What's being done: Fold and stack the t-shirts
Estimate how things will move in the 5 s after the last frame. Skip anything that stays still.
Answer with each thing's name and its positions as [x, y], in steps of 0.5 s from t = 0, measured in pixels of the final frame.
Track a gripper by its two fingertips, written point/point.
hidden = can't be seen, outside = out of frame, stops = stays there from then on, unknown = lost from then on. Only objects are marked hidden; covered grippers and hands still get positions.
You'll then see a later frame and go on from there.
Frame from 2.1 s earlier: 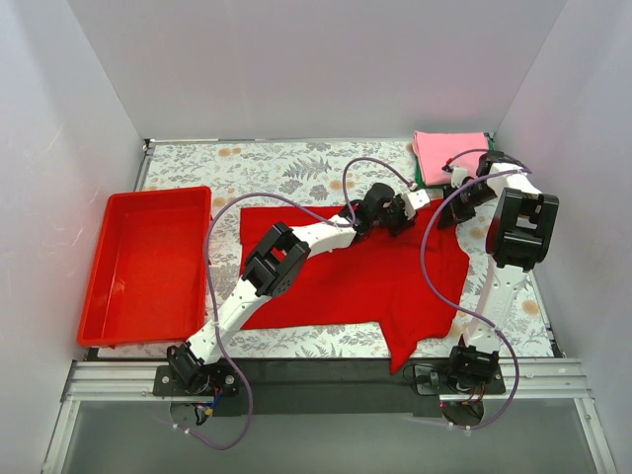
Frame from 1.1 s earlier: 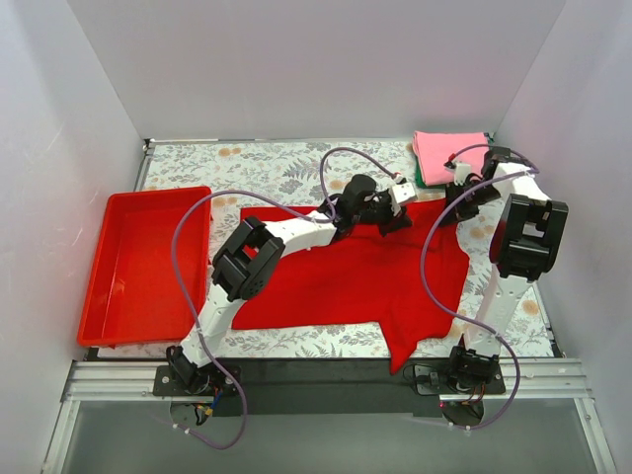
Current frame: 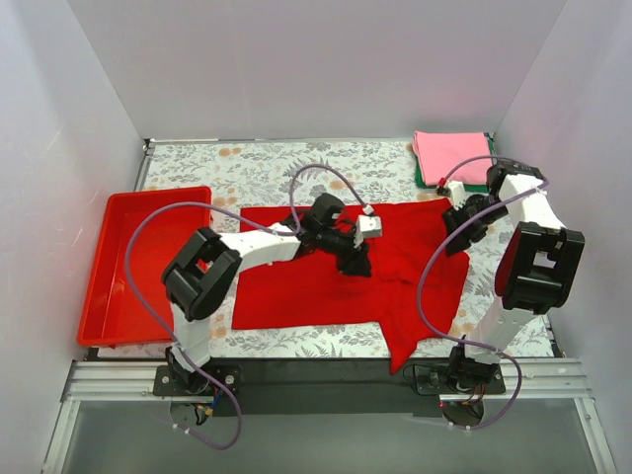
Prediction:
red t-shirt: [357, 271] [355, 263] [352, 253] [352, 252] [352, 252] [352, 251] [351, 248] [349, 242] stops
robot's left gripper: [371, 268]/[372, 275] [279, 225]/[284, 227] [264, 216]/[269, 217] [270, 222]/[277, 226] [372, 314]/[369, 330] [402, 337]/[394, 352] [401, 330]/[400, 332] [409, 251]/[410, 252] [378, 247]/[384, 248] [335, 217]/[342, 216] [303, 211]/[312, 210]
robot's right gripper: [446, 254]/[454, 249] [431, 249]/[438, 245] [431, 234]/[438, 231] [438, 234]/[445, 228] [437, 301]/[443, 296] [431, 297]/[437, 293] [432, 294]/[438, 291] [436, 255]/[445, 251] [431, 256]/[439, 249] [400, 280]/[405, 272] [400, 285]/[404, 279]

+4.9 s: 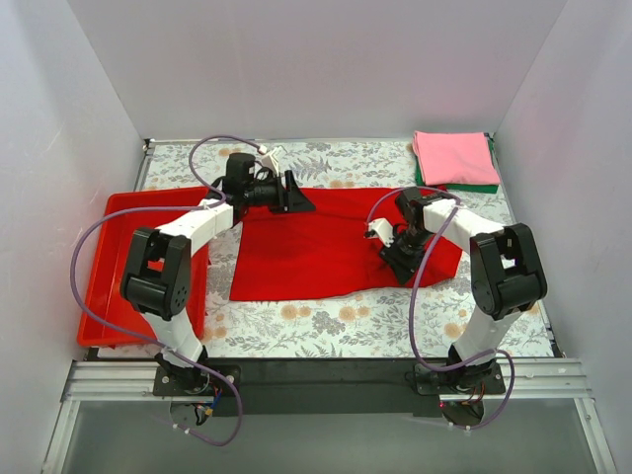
red t-shirt: [347, 241] [347, 241] [347, 244] [350, 250] [353, 256] [353, 256] [353, 256] [353, 256] [353, 256] [353, 259] [354, 251]
robot's left gripper: [308, 209]/[316, 208] [299, 213]/[308, 212] [292, 213]/[302, 213] [281, 226]/[292, 229] [258, 257]/[267, 263] [241, 274]/[247, 283] [233, 295]/[234, 306] [236, 299]/[236, 308] [236, 299]/[236, 301] [233, 306]/[233, 308] [237, 274]/[237, 276]
robot's right gripper: [400, 285]/[404, 278] [401, 283]/[401, 283] [423, 303]/[423, 303] [439, 334]/[426, 303] [438, 319]/[439, 302] [437, 307]/[438, 298] [437, 304]/[437, 304] [437, 303]/[437, 303] [438, 303]/[438, 303] [444, 302]/[444, 302] [444, 269]/[444, 269]

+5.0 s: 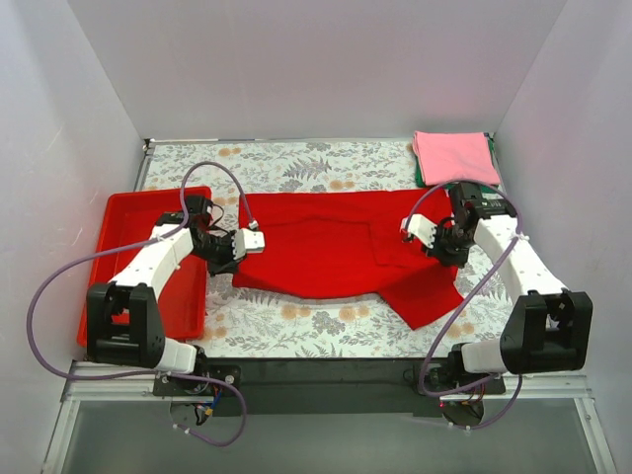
red t-shirt: [354, 250] [354, 237] [355, 231] [355, 229] stops
robot's left gripper: [238, 271]/[238, 273] [240, 246]/[240, 247] [243, 228]/[243, 229] [241, 226]/[242, 227] [242, 226]/[242, 228] [242, 219]/[243, 220] [239, 208]/[244, 214] [236, 225]/[249, 231] [235, 232]/[249, 234] [238, 238]/[248, 239] [243, 241]/[245, 241]
robot's right gripper: [444, 265]/[444, 265] [439, 233]/[439, 233] [434, 218]/[434, 218] [432, 209]/[432, 209] [428, 212]/[428, 210] [439, 219]/[445, 210] [448, 235]/[455, 230] [443, 251]/[452, 248] [445, 250]/[453, 247] [448, 253]/[449, 253] [449, 254]/[449, 254]

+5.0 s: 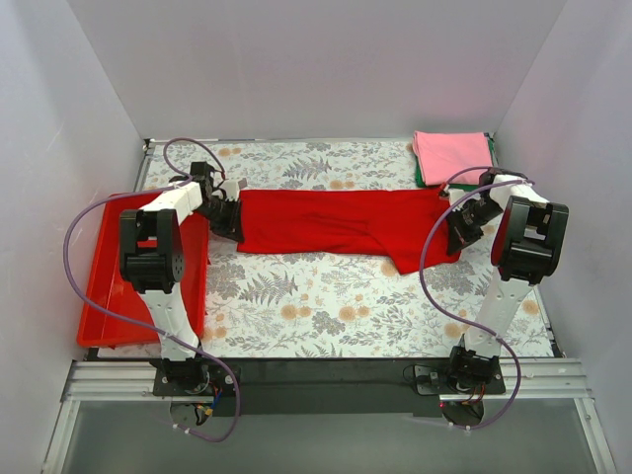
red t-shirt: [354, 224] [354, 229] [354, 237] stops
robot's left gripper: [243, 241]/[245, 241] [235, 248]/[236, 248] [235, 267]/[237, 267] [241, 250]/[249, 252] [330, 252]/[341, 266] [390, 298]/[403, 307] [408, 291]/[420, 293] [408, 290]/[410, 290] [404, 285]/[417, 286] [413, 287]/[416, 287] [417, 274]/[419, 274]
robot's right gripper: [449, 254]/[449, 254] [457, 256]/[457, 256] [458, 270]/[458, 270] [457, 269]/[464, 266] [457, 269]/[465, 266] [459, 272]/[461, 272] [461, 273]/[461, 273] [462, 263]/[462, 263] [461, 263]/[461, 263] [460, 264]/[460, 264] [459, 240]/[459, 240]

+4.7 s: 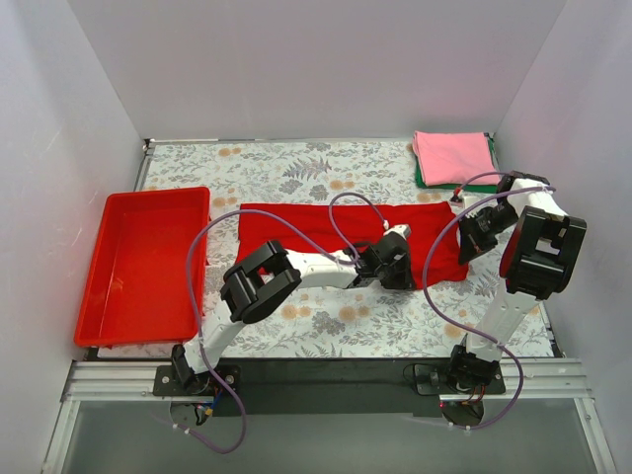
robot's left gripper: [413, 287]/[415, 287] [412, 255]/[414, 255] [393, 224]/[394, 224] [379, 220]/[380, 220] [376, 232]/[377, 232] [364, 245]/[370, 246] [308, 230]/[317, 235] [253, 232]/[261, 239] [246, 233]/[254, 243] [248, 236]/[251, 240] [243, 235]/[244, 236]
robot's right gripper: [460, 264]/[460, 264] [456, 230]/[456, 230] [440, 210]/[440, 210] [434, 203]/[434, 203] [429, 228]/[429, 228] [427, 250]/[434, 249] [432, 255]/[436, 254] [436, 262]/[440, 260] stops

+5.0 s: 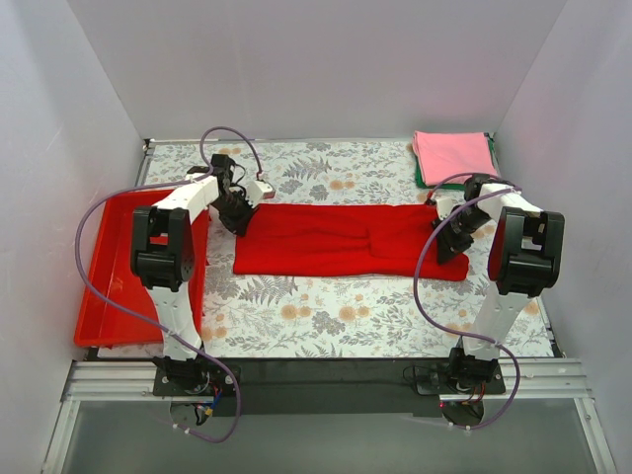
red t-shirt: [352, 241] [352, 241] [352, 241] [344, 243] [332, 239] [329, 238] [332, 263] [333, 272] [335, 262] [338, 248] [340, 240]
robot's left gripper: [244, 235]/[244, 236] [242, 225]/[245, 229] [264, 217]/[268, 220] [249, 256]/[253, 259] [248, 267]/[253, 271] [281, 281]/[284, 285] [305, 327]/[306, 332] [331, 294]/[333, 299] [295, 249]/[300, 251] [288, 240]/[293, 241] [302, 214]/[307, 214]
robot's right gripper: [439, 263]/[442, 262] [437, 261]/[440, 260] [443, 257]/[445, 256] [439, 260]/[441, 259] [418, 204]/[420, 202] [421, 183]/[424, 180] [429, 211]/[432, 210] [401, 224]/[401, 224] [386, 208]/[386, 208] [363, 175]/[363, 175] [370, 159]/[371, 158]

